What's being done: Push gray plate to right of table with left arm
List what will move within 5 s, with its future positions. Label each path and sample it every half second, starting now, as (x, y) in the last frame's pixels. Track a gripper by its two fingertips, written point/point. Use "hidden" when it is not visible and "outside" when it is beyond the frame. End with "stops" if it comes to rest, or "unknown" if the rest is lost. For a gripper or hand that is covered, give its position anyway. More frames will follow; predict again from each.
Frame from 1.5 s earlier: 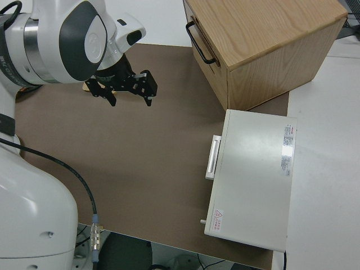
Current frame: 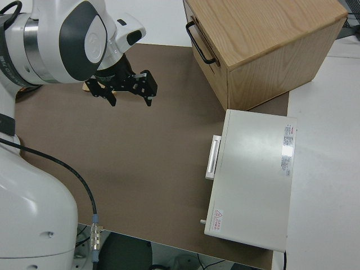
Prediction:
gray plate: (2, 143) (2, 143) (2, 143) (2, 143) (3, 143) (4, 142) (4, 142) (12, 142) (24, 143) (38, 144) (55, 147)
left gripper: outside outside outside outside outside outside outside outside outside (23, 142)/(22, 143) (39, 147)/(38, 147)

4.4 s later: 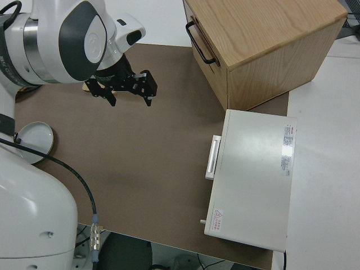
gray plate: (34, 143) (51, 146) (68, 149) (88, 152) (101, 154) (106, 154) (110, 154) stops
left gripper: (20, 141)/(19, 142) (36, 146)/(35, 146) (52, 150)/(51, 150) (71, 154)/(69, 153) (84, 157)/(82, 155) (90, 156)/(86, 154) (97, 155)/(90, 154) (63, 140)/(48, 140) (29, 124)/(7, 127) outside outside

